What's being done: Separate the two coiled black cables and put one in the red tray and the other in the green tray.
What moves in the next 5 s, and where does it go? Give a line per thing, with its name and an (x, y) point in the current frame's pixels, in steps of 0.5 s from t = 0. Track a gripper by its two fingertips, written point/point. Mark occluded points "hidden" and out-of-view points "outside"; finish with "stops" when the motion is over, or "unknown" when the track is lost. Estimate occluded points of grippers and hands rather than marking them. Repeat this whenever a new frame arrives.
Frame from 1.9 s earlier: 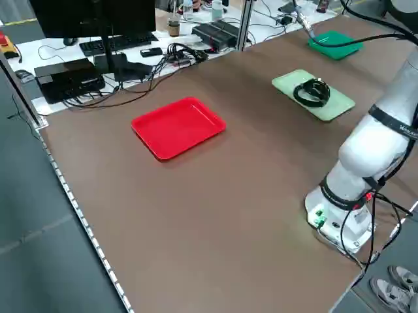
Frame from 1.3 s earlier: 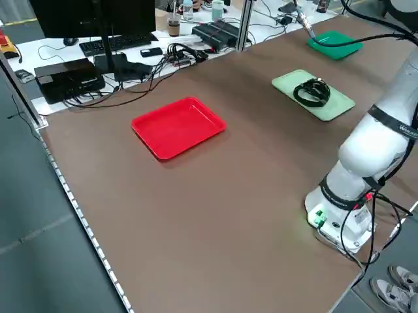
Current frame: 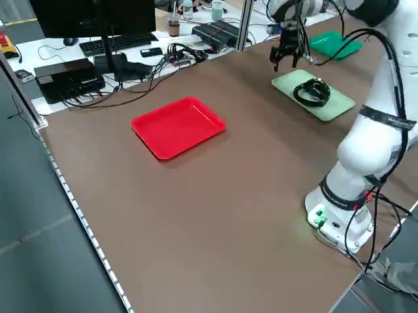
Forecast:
large coiled black cable: (312, 94) (312, 94) (312, 94) (312, 94) (312, 94) (312, 94) (312, 94) (312, 94) (309, 91) (315, 76) (324, 57)
small coiled black cable: (317, 88) (317, 88) (317, 88) (317, 88) (317, 88) (317, 88) (317, 88) (317, 88) (315, 86) (321, 71) (329, 54)
left gripper: (276, 71)/(294, 67) (281, 81)/(300, 78) (286, 91)/(306, 88) (288, 95)/(306, 92) (290, 95)/(306, 92) (291, 95)/(305, 92) (293, 95)/(304, 93) (297, 95)/(302, 94) (296, 93)/(300, 92) (302, 78)/(306, 76) (310, 59)/(315, 57)

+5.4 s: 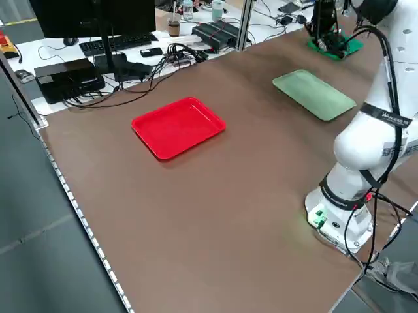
large coiled black cable: (330, 43) (338, 23) (343, 10) (343, 10) (344, 10) (344, 9) (344, 9) (342, 9) (313, 20) (278, 35) (242, 49)
small coiled black cable: (336, 40) (344, 21) (349, 11) (350, 11) (350, 11) (350, 11) (351, 12) (351, 12) (348, 19) (344, 27) (340, 36)
left gripper: (317, 44)/(321, 42) (326, 25)/(330, 23) (331, 13)/(336, 11) (331, 12)/(336, 11) (331, 12)/(336, 10) (331, 12)/(336, 10) (331, 12)/(336, 10) (331, 12)/(335, 10) (300, 22)/(305, 21) (263, 35)/(268, 34) (225, 48)/(230, 47)
right gripper: outside outside outside (353, 6)/(363, 9) (353, 6)/(362, 9) (354, 7)/(360, 10) (354, 8)/(359, 10) (354, 8)/(359, 10) (352, 14)/(356, 15) (349, 20)/(353, 22) (347, 27)/(351, 28)

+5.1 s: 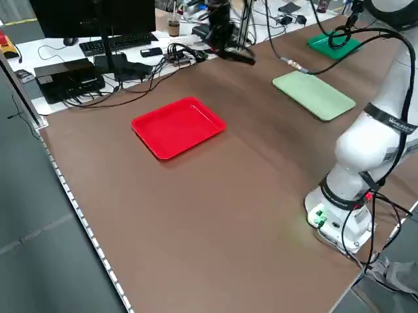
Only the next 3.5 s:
large coiled black cable: (234, 52) (201, 93) (185, 112) (174, 123) stops
left gripper: (217, 51)/(223, 50) (184, 93)/(189, 91) (169, 108)/(176, 106) (161, 109)/(171, 106) (157, 79)/(179, 76) (193, 43)/(214, 39) (214, 21)/(236, 17) outside
right gripper: (346, 28)/(350, 29) (343, 32)/(347, 34) (340, 37)/(346, 39) (337, 40)/(347, 43) outside outside outside outside

